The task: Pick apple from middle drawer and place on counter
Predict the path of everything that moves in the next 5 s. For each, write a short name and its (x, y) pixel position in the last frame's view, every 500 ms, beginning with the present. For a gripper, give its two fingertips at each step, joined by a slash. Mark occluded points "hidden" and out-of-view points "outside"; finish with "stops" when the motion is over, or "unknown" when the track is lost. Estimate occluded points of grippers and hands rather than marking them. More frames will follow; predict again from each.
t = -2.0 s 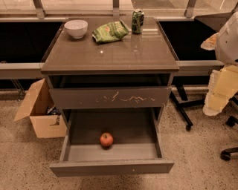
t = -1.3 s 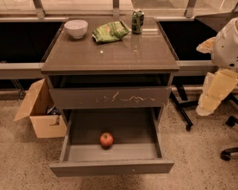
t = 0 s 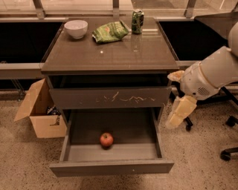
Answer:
robot gripper: (168, 76)/(169, 127) (157, 89)/(158, 135) (149, 98)/(150, 141) (143, 105)/(145, 146) (137, 112)/(139, 151) (128, 118)/(128, 153) (123, 121)/(123, 155) (121, 120)/(122, 154) (118, 118)/(118, 150) (113, 119)/(112, 150) (110, 121)/(107, 151)

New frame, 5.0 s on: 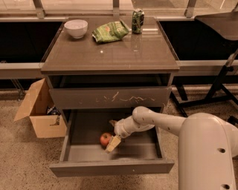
red apple: (106, 140) (106, 140) (106, 140) (108, 140) (113, 135) (117, 133) (117, 135) (125, 127) (137, 117) (147, 102) (153, 90)
robot gripper: (110, 121)/(107, 151) (109, 127)/(105, 154) (107, 131)/(103, 153) (108, 132)/(106, 147) (112, 127)/(110, 144) (116, 124)/(115, 142) (115, 126)/(116, 145) (122, 117)/(124, 137) (133, 106)/(137, 128) (142, 91)/(147, 114) (148, 79)/(152, 102)

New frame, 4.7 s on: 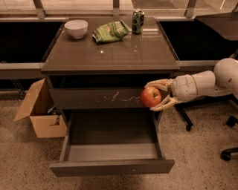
red apple: (151, 97) (154, 86) (156, 72) (157, 58) (156, 48) (154, 42) (153, 41) (150, 40) (146, 42) (144, 44) (145, 46)
robot gripper: (145, 86)/(151, 109) (149, 75)/(153, 99) (152, 62)/(153, 85) (154, 47)/(153, 70) (154, 38)/(151, 60) (153, 33)/(149, 53) (152, 32)/(148, 49) (149, 32)/(145, 47) (145, 35)/(141, 48) (143, 39)/(139, 49) (143, 42)/(139, 50)

